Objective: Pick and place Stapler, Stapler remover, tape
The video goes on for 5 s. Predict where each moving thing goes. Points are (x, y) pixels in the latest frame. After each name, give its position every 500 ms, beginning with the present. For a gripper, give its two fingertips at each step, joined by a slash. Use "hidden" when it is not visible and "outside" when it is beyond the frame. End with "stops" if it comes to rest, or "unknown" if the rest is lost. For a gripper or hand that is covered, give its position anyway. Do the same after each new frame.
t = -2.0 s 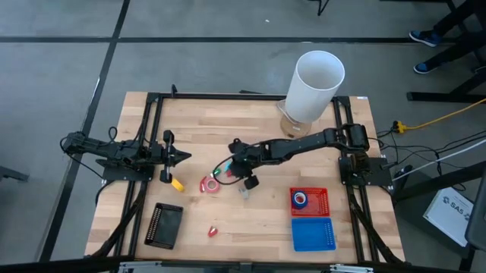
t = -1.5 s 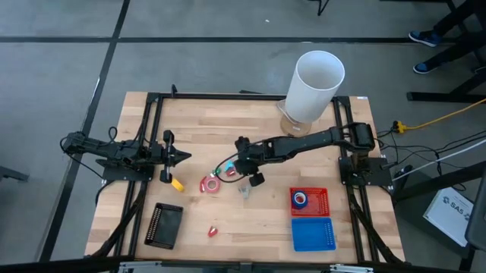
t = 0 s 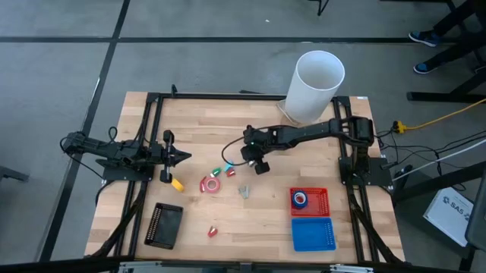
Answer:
robot's right gripper: (246, 157)/(246, 157) (248, 165)/(247, 163) (260, 164)/(258, 159) (260, 165)/(258, 160) (258, 164)/(257, 162) (257, 166)/(257, 166) (255, 180)/(255, 180) (265, 205)/(265, 205) (285, 234)/(285, 234) (295, 241)/(295, 241) (305, 232)/(305, 232)

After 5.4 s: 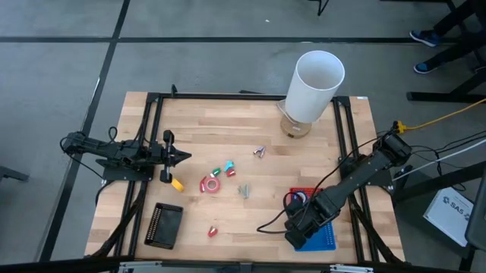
robot's right gripper: (305, 233)/(305, 233) (305, 236)/(305, 236) (299, 237)/(303, 234) (283, 235)/(287, 231) (259, 194)/(261, 188) (261, 174)/(260, 168) (263, 158)/(260, 153) stops

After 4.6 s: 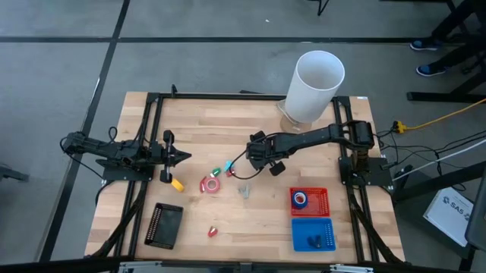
pinkish silver staple remover: hidden hidden hidden hidden hidden (285, 220) hidden hidden (301, 233) stops
robot's right gripper: (264, 154)/(264, 154) (262, 155)/(262, 155) (256, 168)/(256, 168) (261, 185)/(261, 185) (271, 210)/(271, 210) (298, 231)/(298, 231) (313, 236)/(313, 236) (308, 231)/(309, 229) (298, 227)/(303, 223) (258, 208)/(258, 201) (243, 190)/(242, 182)

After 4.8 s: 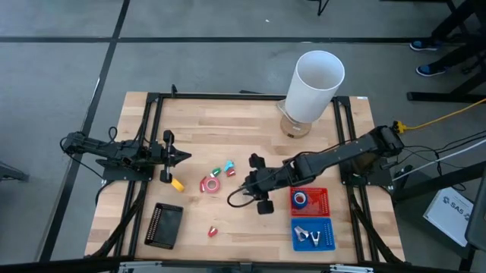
robot's right gripper: (244, 193)/(243, 186) (240, 187)/(239, 179) (236, 177)/(237, 170) (231, 176)/(233, 169) (224, 185)/(227, 179) (235, 192)/(239, 187) (240, 191)/(244, 186) (240, 194)/(244, 189) (244, 193)/(245, 191) (243, 199)/(244, 197) (257, 213)/(258, 210)

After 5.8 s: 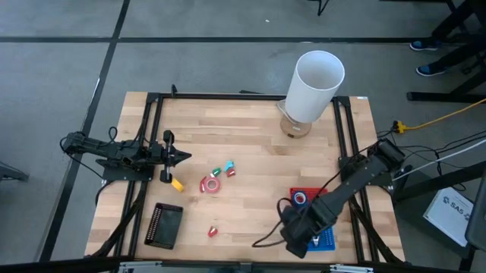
robot's right gripper: (302, 235)/(303, 233) (305, 235)/(306, 232) (303, 232)/(309, 224) (292, 228)/(298, 220) (260, 210)/(263, 200) (249, 179)/(253, 169) (239, 179)/(241, 168) (238, 181)/(238, 171) (234, 182)/(234, 172) (229, 185)/(228, 174) (228, 183)/(228, 172)

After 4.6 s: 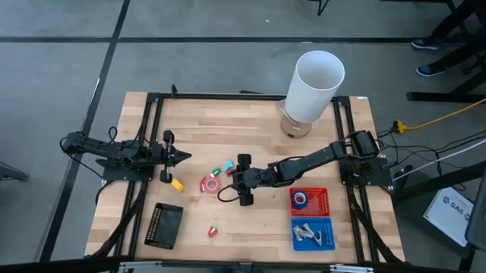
turquoise mini stapler: (229, 165) (229, 165) (229, 165) (228, 166) (226, 166) (226, 166) (225, 166) (224, 165) (221, 170) (225, 187) (235, 204)
robot's right gripper: (229, 184)/(228, 174) (228, 181)/(228, 171) (230, 172)/(229, 162) (235, 172)/(230, 165) (233, 167)/(229, 164) (232, 166)/(229, 163) (228, 165)/(226, 163) (228, 162)/(228, 161) (223, 168)/(223, 168) (226, 187)/(226, 187) (245, 204)/(245, 204)

